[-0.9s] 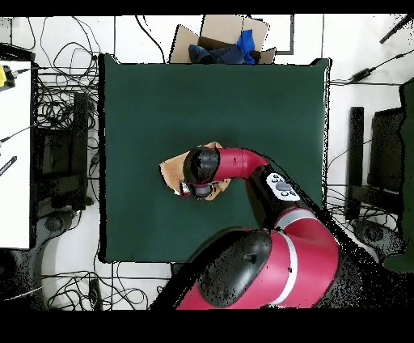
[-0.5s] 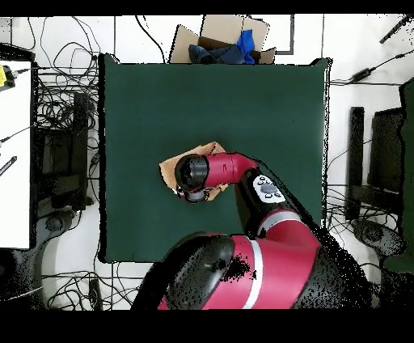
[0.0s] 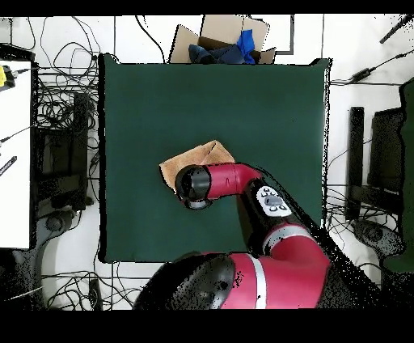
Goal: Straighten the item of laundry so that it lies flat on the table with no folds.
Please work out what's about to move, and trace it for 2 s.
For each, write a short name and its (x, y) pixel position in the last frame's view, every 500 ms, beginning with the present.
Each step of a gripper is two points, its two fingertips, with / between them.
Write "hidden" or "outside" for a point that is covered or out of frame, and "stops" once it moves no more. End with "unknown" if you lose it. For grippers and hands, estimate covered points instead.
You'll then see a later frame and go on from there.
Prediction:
gripper: (194, 193)/(194, 193) (196, 189)/(196, 189) (196, 181)/(196, 181) (202, 172)/(202, 172) (215, 159)/(215, 159)

